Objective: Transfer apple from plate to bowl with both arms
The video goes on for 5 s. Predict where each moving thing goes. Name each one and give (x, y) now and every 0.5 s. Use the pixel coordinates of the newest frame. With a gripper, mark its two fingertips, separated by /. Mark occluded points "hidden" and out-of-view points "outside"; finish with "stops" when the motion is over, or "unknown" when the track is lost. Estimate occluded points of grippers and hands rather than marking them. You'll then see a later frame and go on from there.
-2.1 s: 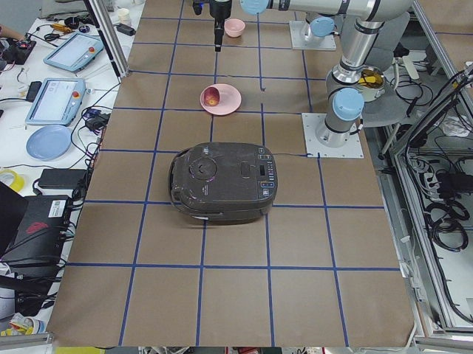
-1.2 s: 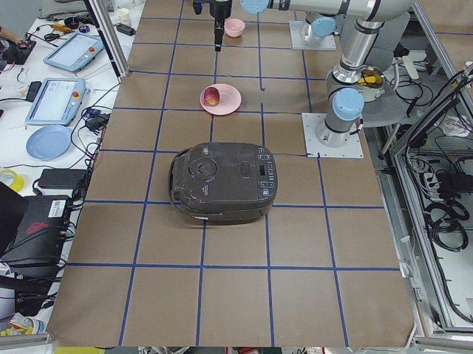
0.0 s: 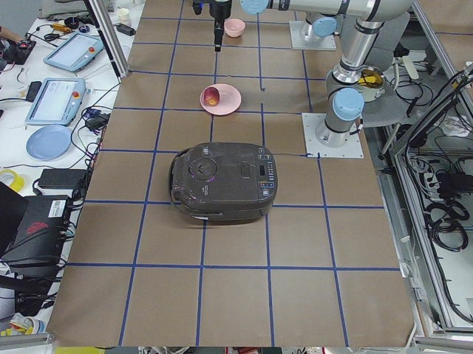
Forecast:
left gripper: (218, 52)/(218, 49) (218, 52)/(218, 49) (217, 52)/(217, 49) (217, 52)/(217, 49) (214, 54)/(214, 51) (208, 67)/(208, 63) (204, 86)/(204, 80) (206, 100)/(206, 92) (207, 101)/(208, 92) stops

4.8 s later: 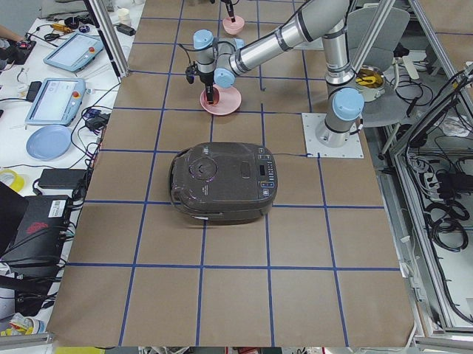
red apple: (211, 96) (212, 87) (213, 78) (215, 71) (216, 66) (221, 55) (227, 45) (232, 50) (236, 54) stops
pink bowl: (234, 25) hidden hidden hidden (236, 58) stops
left gripper: (210, 103)/(211, 94) (211, 93)/(212, 85) (212, 84)/(213, 76) (214, 78)/(214, 70) (216, 72)/(216, 64) (221, 62)/(221, 53) (229, 51)/(229, 43) (233, 56)/(233, 48) (236, 59)/(236, 51) (232, 58)/(232, 49) (223, 63)/(224, 56)
right gripper: (234, 22)/(233, 19) (235, 31)/(234, 28) (236, 40)/(235, 37) (236, 43)/(235, 40) (236, 45)/(235, 41) (234, 36)/(233, 32) (232, 22)/(231, 18) outside outside outside outside

